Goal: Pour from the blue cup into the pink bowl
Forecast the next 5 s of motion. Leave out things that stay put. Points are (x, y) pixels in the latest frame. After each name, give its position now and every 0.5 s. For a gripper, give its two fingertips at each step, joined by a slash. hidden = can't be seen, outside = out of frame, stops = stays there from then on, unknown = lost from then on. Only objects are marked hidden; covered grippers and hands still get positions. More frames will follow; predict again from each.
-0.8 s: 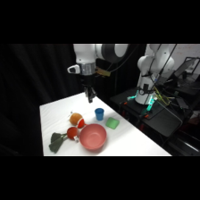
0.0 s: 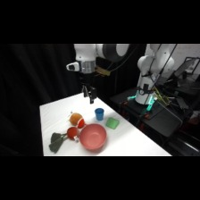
blue plastic cup: (99, 114) (99, 114) (99, 114) (99, 114) (99, 114) (99, 114) (99, 115) (97, 113) (92, 106) (91, 108) (94, 124)
gripper: (85, 97)/(91, 103) (87, 95)/(93, 101) (92, 97)/(98, 103) (95, 103)/(100, 109) (98, 108)/(102, 114) (100, 113)/(105, 120) (100, 118)/(102, 121) (98, 117)/(99, 118) (94, 108)/(94, 108) (93, 109)/(94, 109) (99, 129)/(100, 130)

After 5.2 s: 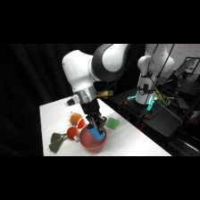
blue plastic cup: (96, 132) (102, 132) (104, 131) (101, 130) (94, 122) (86, 110) (82, 104) (87, 107) (91, 111) (93, 112) (93, 113)
gripper: (101, 132)/(101, 133) (106, 130)/(107, 130) (110, 132)/(110, 132) (108, 131)/(108, 131) (95, 119)/(96, 119) (86, 107)/(87, 107) (84, 103)/(85, 104) (90, 105)/(91, 105) (92, 112)/(92, 112) (94, 115)/(94, 116) (93, 114)/(94, 117)

